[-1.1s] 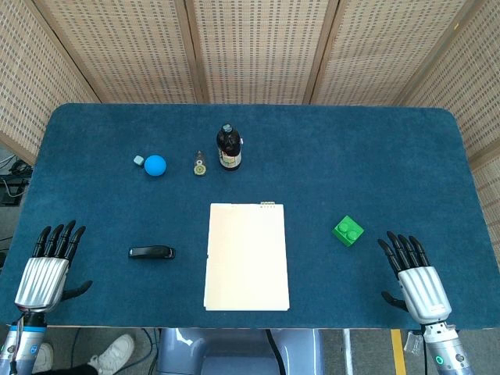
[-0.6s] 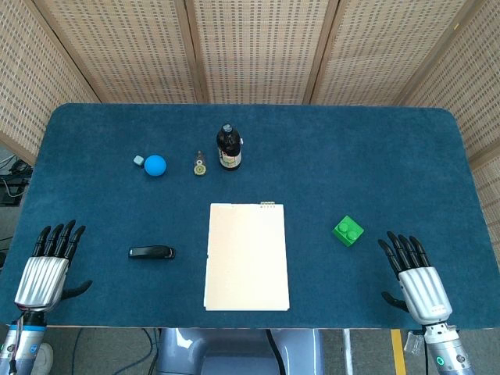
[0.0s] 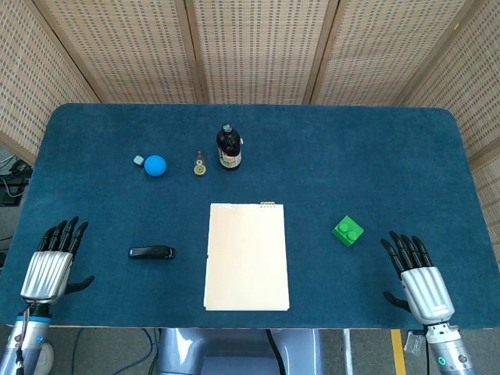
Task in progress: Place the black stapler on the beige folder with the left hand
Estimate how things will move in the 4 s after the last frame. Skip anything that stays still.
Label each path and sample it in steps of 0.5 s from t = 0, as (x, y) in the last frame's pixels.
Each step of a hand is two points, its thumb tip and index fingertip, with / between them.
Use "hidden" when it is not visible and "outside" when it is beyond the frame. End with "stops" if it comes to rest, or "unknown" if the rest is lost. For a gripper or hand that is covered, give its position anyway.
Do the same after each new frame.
black stapler: (152, 252) (152, 252) (152, 252) (161, 245) (186, 237) (219, 239) (230, 248) stops
left robot hand: (94, 277)/(87, 223) (125, 266)/(126, 226) (148, 263)/(151, 232) (163, 255)/(168, 232) (187, 248)/(193, 228) (221, 249)/(229, 229) (238, 253)/(245, 235) (240, 248)/(248, 220) (205, 245)/(216, 205)
right robot hand: (384, 293)/(381, 239) (384, 292)/(382, 238) (384, 291)/(383, 238) (385, 291)/(384, 237) (387, 290)/(387, 236) (389, 288)/(391, 234) (387, 289)/(389, 235) (386, 291)/(387, 236) (385, 291)/(384, 237)

